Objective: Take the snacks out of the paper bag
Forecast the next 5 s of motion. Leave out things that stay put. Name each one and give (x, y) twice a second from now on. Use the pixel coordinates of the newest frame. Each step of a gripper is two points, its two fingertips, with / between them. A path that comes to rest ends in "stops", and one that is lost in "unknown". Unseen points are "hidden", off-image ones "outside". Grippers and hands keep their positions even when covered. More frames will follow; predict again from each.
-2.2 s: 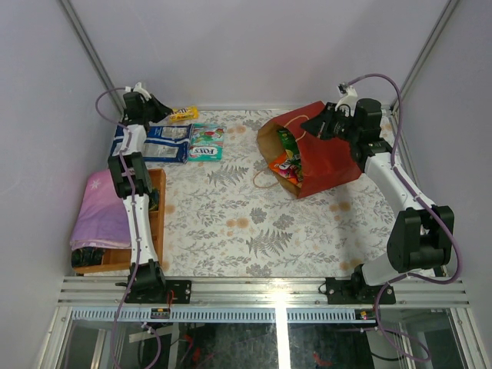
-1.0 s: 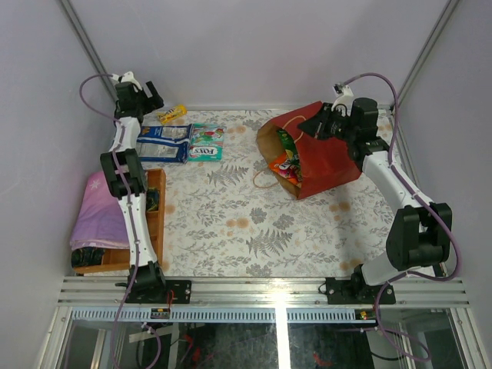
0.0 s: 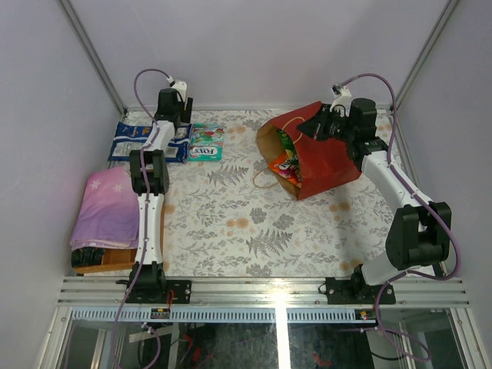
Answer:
robot's left gripper: (165, 111)/(182, 114) (171, 113)/(180, 115) (175, 116)/(176, 116) (179, 120)/(179, 120) (178, 118)/(178, 118) (166, 104)/(183, 119) (207, 106)/(226, 107) (254, 162)/(265, 154) (266, 166)/(283, 167) (270, 192)/(282, 186) (273, 181)/(283, 172)

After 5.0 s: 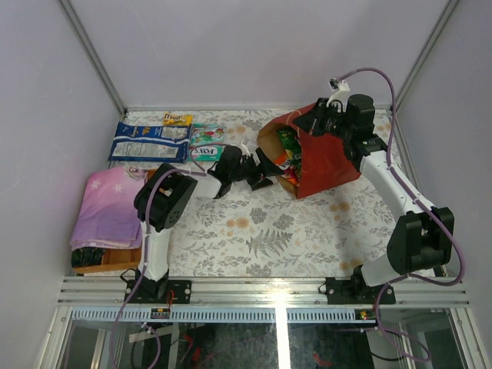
orange Fox's candy bag: (288, 168) (288, 168) (288, 168) (288, 168) (289, 168) (289, 168) (287, 169) (277, 171) (244, 184) (232, 178) (220, 185)
robot's left gripper: (274, 182)/(283, 172) (264, 183)/(276, 175) (274, 189)/(281, 199) (267, 182)/(281, 178) (270, 172)/(279, 165) (277, 165)/(277, 165) (280, 154)/(280, 154) (269, 162)/(269, 162) (251, 162)/(251, 162) (223, 159)/(223, 159) (195, 174)/(195, 174)

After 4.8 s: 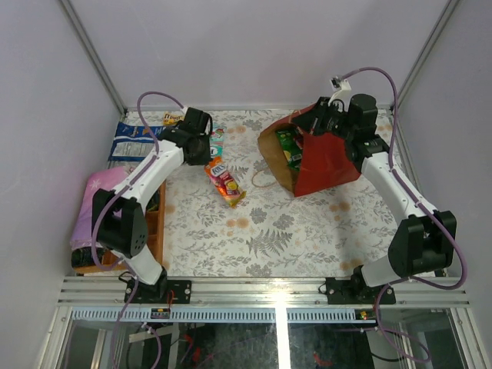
orange Fox's candy bag: (224, 182) (212, 189) (209, 191) (209, 191) (207, 191) (198, 192) (187, 201) (185, 196) (182, 192) (181, 185) (182, 183)
robot's left gripper: (207, 163)/(207, 163) (169, 169)/(192, 172) (223, 190)/(244, 190) (237, 195)/(242, 194) (233, 196)/(234, 196) (223, 204)/(223, 204) (210, 210)/(210, 210) (208, 210)/(208, 210) (203, 205)/(203, 205) (187, 196)/(194, 201) (196, 162)/(222, 171)

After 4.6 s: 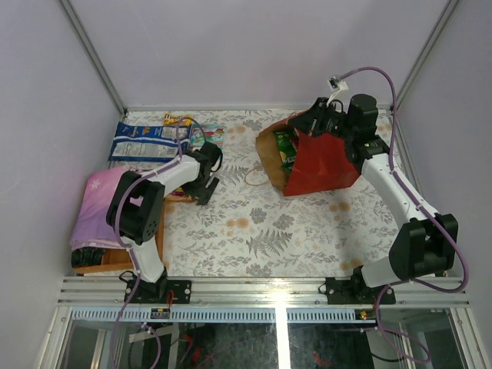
red paper bag: (307, 153) (306, 154) (305, 156) (304, 156) (304, 156) (304, 156) (305, 157) (307, 155) (311, 151) (319, 147) (318, 147)
green and yellow snack packet: (286, 148) (285, 150) (283, 151) (282, 152) (283, 154) (280, 154) (269, 155) (252, 176) (244, 159) (232, 144) (244, 141)
dark green snack packet: (293, 166) (291, 168) (290, 170) (290, 172) (290, 172) (290, 173) (288, 177) (291, 174) (292, 169) (297, 165) (296, 165)
robot's left gripper: (178, 191)/(198, 203) (205, 156)/(232, 162) (255, 162)/(274, 156) (263, 169)/(276, 160) (274, 155)/(283, 147) (276, 153)/(276, 153) (266, 152)/(266, 152) (240, 181)/(240, 181) (239, 152)/(239, 152) (222, 140)/(222, 140) (234, 138)/(234, 137)
robot's right gripper: (288, 121)/(288, 121) (283, 124)/(283, 124) (288, 139)/(288, 139) (297, 141)/(297, 141) (296, 139)/(296, 139) (293, 137)/(293, 137) (294, 124)/(294, 124) (316, 112)/(316, 112) (336, 104)/(336, 104) (351, 102)/(351, 102) (347, 102)/(347, 102)

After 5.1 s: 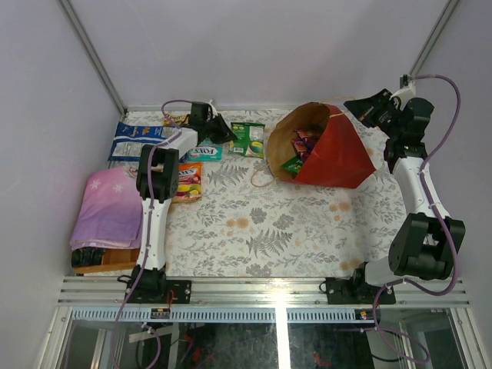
red paper bag: (318, 147) (316, 150) (315, 152) (313, 153) (313, 153) (309, 154) (308, 155) (308, 158) (311, 160) (317, 160) (316, 156)
dark green snack packet: (296, 165) (295, 167) (294, 168) (293, 169) (293, 170) (293, 173) hidden hidden (303, 179) (312, 179) (309, 179)
purple snack packets: (306, 143) (303, 144) (301, 143) (300, 144) hidden hidden hidden hidden (295, 157) (307, 160) (303, 155)
robot's left gripper: (235, 137)/(235, 137) (222, 139)/(238, 130) (225, 102)/(247, 101) (254, 123)/(272, 134) (270, 107)/(285, 122) (277, 123)/(277, 123) (267, 138)/(267, 138) (260, 155)/(260, 155) (271, 156)/(271, 156) (287, 157)/(287, 157) (281, 156)/(281, 156)
robot's right gripper: (347, 102)/(347, 102) (340, 105)/(340, 105) (316, 116)/(316, 116) (302, 123)/(302, 123) (300, 124)/(301, 124) (297, 145)/(319, 142) (279, 180)/(306, 169) (293, 174)/(318, 162) (304, 146)/(329, 133) (307, 150)/(332, 140) (315, 185)/(342, 185)

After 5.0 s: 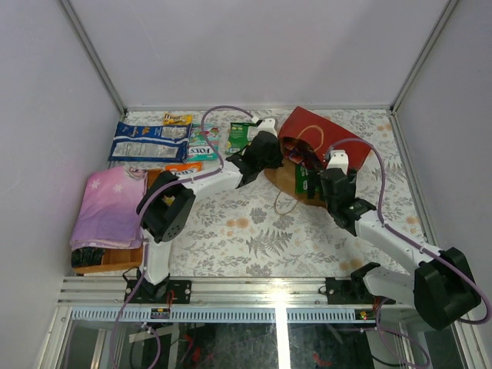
red paper bag: (316, 156) (317, 154) (327, 144) (334, 138) stops
dark green snack packet: (309, 179) (309, 176) (326, 165) (338, 158) (343, 158) stops
purple snack packets: (303, 155) (305, 156) (320, 148) (329, 143) (334, 145) (335, 145) (335, 145) (335, 145) hidden hidden hidden
robot's left gripper: (281, 156)/(281, 156) (278, 147)/(278, 147) (283, 148)/(283, 148) (295, 142)/(297, 142) (263, 133)/(287, 139) (213, 116)/(236, 117) (191, 116)/(213, 114) (194, 122)/(214, 120) stops
robot's right gripper: (314, 185)/(341, 185) (339, 186)/(350, 188) (356, 175)/(362, 177) (364, 148)/(372, 150) (362, 151)/(378, 169) (345, 178)/(352, 196) (342, 167)/(348, 184) (348, 165)/(351, 181) (348, 160)/(350, 175) (345, 155)/(349, 174) (342, 166)/(345, 181)

